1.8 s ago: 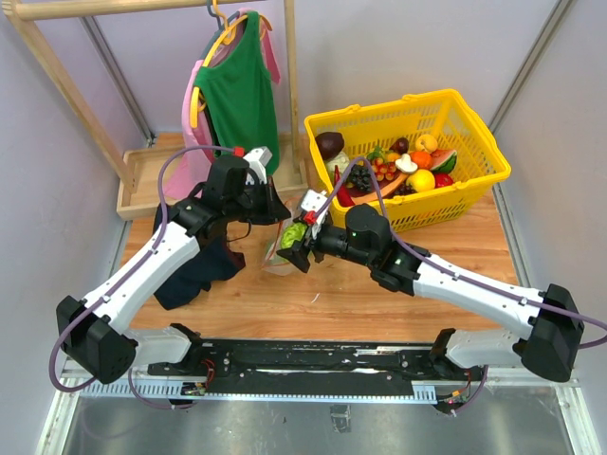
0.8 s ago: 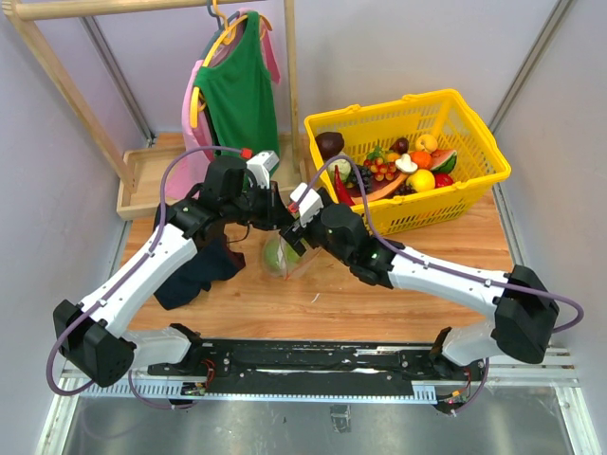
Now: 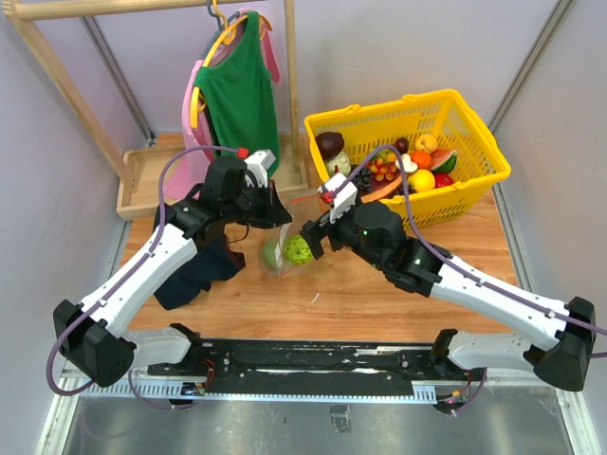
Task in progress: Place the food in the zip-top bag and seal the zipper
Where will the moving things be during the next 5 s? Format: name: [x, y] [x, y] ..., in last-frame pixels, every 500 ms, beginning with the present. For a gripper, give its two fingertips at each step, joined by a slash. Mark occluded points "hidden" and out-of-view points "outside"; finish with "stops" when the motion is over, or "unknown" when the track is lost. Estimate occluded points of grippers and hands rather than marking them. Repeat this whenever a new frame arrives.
clear zip-top bag with orange zipper: [291, 236] [291, 236] [291, 237] [294, 235] [297, 237] [300, 241] [296, 241] [274, 242] [270, 240] [275, 240] [279, 240]
bumpy green custard apple: [298, 250] [299, 251] [299, 251] [294, 250] [296, 252] [299, 255] [299, 261] [258, 265] [252, 267] [262, 264] [267, 264]
round green cabbage: [277, 254] [277, 254] [278, 254] [293, 252] [303, 251] [311, 250] [309, 249] [263, 251] [255, 246] [274, 244] [283, 244]
robot's left gripper: [291, 218]/[291, 218] [291, 220]/[291, 220] [291, 222]/[291, 222] [285, 225]/[285, 225] [280, 233]/[280, 233] [276, 233]/[276, 233] [267, 220]/[267, 220] [271, 227]/[271, 227] [269, 212]/[269, 212] [273, 211]/[273, 211] [276, 211]/[276, 211]
robot's right gripper: [300, 231]/[329, 206] [312, 242]/[342, 235] [310, 241]/[328, 240] [307, 229]/[308, 229] [309, 220]/[310, 220] [316, 225]/[317, 224] [320, 215]/[322, 214] [312, 224]/[313, 224] [310, 223]/[318, 220] [312, 226]/[331, 220] [304, 235]/[323, 228]

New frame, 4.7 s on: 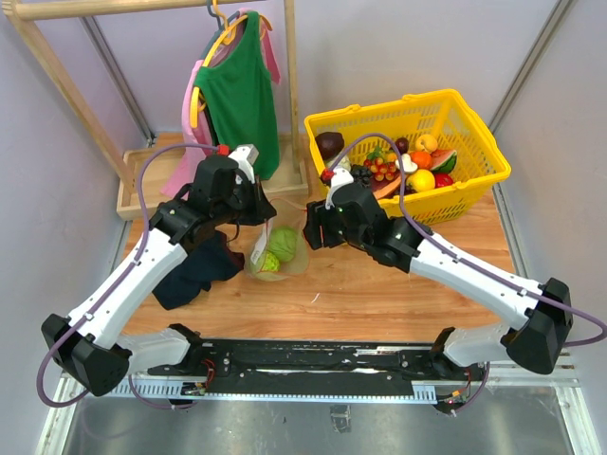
bumpy green custard apple: [267, 263] [268, 265] [269, 268] [276, 268] [269, 263] [266, 267] [261, 269] [254, 267] stops
round green cabbage: [283, 244] [283, 244] [284, 244] [287, 239] [282, 234] [280, 239] [276, 242] [271, 242] stops
robot's left gripper: [275, 211]/[275, 211] [276, 212]/[276, 212] [277, 211]/[277, 211] [268, 207]/[268, 207] [264, 197]/[264, 197] [262, 208]/[262, 208] stops
robot's right gripper: [303, 232]/[322, 225] [305, 231]/[325, 223] [307, 234]/[308, 234] [301, 210]/[302, 209] [313, 216]/[314, 216] [314, 223]/[320, 220] [325, 185]/[346, 176] [355, 175]/[378, 170] [343, 192]/[361, 188] [338, 206]/[349, 204] [347, 200]/[353, 199]

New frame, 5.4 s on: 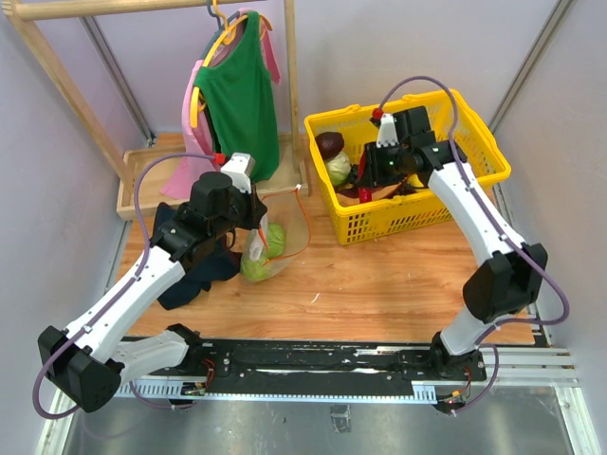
red chili pepper: [364, 176] [365, 169] [356, 166] [373, 159] [348, 159] [313, 193] [281, 228] [285, 243] stops
robot's right gripper: [361, 185]/[368, 184] [367, 174]/[374, 173] [348, 168]/[356, 167] [369, 157]/[378, 157] [341, 161]/[349, 159] [287, 204]/[294, 200] [275, 232]/[282, 229] [274, 241]/[290, 234] [287, 214]/[309, 201] [333, 167]/[361, 159] [328, 149]/[356, 150]

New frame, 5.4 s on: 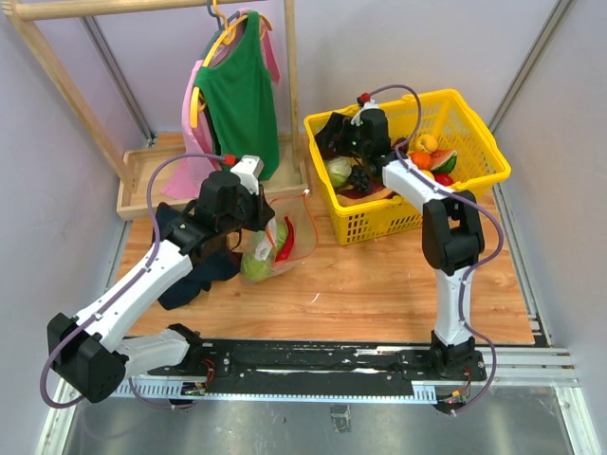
clear zip-top bag with orange zipper: [279, 238] [279, 238] [279, 238] [280, 239] [280, 240] [281, 241] [281, 243] [282, 243] [284, 243] [288, 245] [299, 251]
bumpy green custard apple: [255, 267] [255, 267] [255, 267] [255, 267] [256, 267] [257, 268] [260, 269] [260, 270] [257, 268] [270, 273] [309, 289]
round green cabbage: [271, 238] [271, 238] [271, 238] [271, 238] [271, 238] [271, 240] [269, 243] [271, 242] [276, 238] [289, 243] [312, 255]
red chili pepper: [286, 241] [286, 241] [286, 241] [286, 242] [286, 245] [287, 246] [289, 246] [290, 245] [292, 243] [299, 253] [323, 269]
dark maroon apple: [329, 145] [340, 140] [351, 143] [342, 172] [307, 212] [292, 227] [292, 233] [290, 244] [286, 257] [292, 261] [308, 267]
robot's left gripper: [273, 211]/[273, 211] [273, 212]/[273, 212] [275, 212]/[275, 212] [277, 213]/[277, 213] [279, 215]/[279, 215] [279, 214]/[279, 214] [280, 215]/[280, 215] [280, 215]/[280, 215] [279, 214]/[279, 214] [276, 215]/[276, 215] [271, 231]/[271, 231]
robot's right gripper: [315, 138]/[339, 144] [321, 137]/[340, 142] [343, 125]/[366, 125] [332, 167]/[358, 156] [287, 222]/[307, 198] [280, 232]/[300, 209] [277, 227]/[302, 202] [292, 224]/[319, 203] [312, 230]/[328, 223] [317, 239]/[318, 239] [313, 222]/[313, 221]

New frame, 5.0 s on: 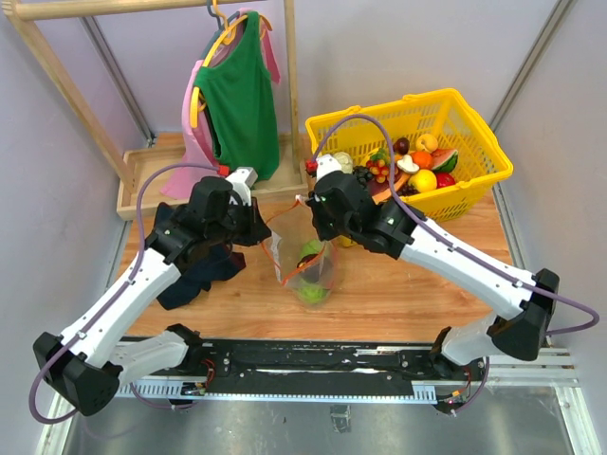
bumpy green custard apple: [312, 290] [300, 292] [297, 291] [293, 289] [289, 288] [286, 286] stops
round green cabbage: [314, 256] [304, 258] [302, 257] [299, 255] [297, 254] stops
red chili pepper: [324, 270] [315, 270] [313, 269] [311, 267] stops
dark maroon apple: [309, 267] [302, 264] [300, 263] [299, 262] stops
white garlic bulb: [408, 164] [408, 164] [408, 164] [408, 164] [408, 164] [408, 164] [411, 162] [415, 154] [425, 139] [368, 149] [328, 174]
robot's left gripper: [271, 232]/[271, 232] [266, 229]/[266, 229] [266, 229]/[266, 229] [267, 227]/[267, 227] [268, 219]/[268, 219] [270, 217]/[270, 217] stops
robot's right gripper: [314, 222]/[314, 222] [315, 222]/[319, 220] [321, 194]/[343, 181] [378, 157]/[401, 151] [406, 166]/[422, 162] [401, 172]/[413, 169] [407, 166]/[408, 166] [409, 158]/[410, 158] [411, 145]/[411, 145] [365, 158]/[365, 158] [302, 213]/[303, 213]

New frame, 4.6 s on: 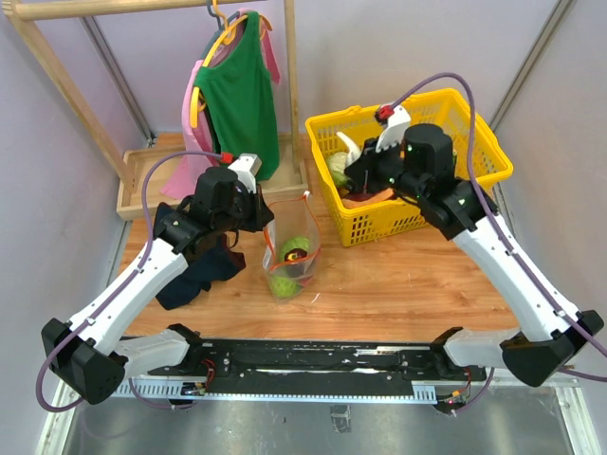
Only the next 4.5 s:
white garlic bulb: [352, 152] [324, 181] [308, 207] [298, 229] [299, 234] [297, 232] stops
robot's right gripper: [346, 170]/[347, 169] [297, 225]/[298, 225] [296, 237]/[297, 237] [298, 239]/[302, 237] [297, 229]/[310, 221] [332, 179]/[354, 169] [368, 162]/[393, 158] [372, 159]/[393, 159] [373, 160]/[380, 160] [380, 144]/[388, 144]

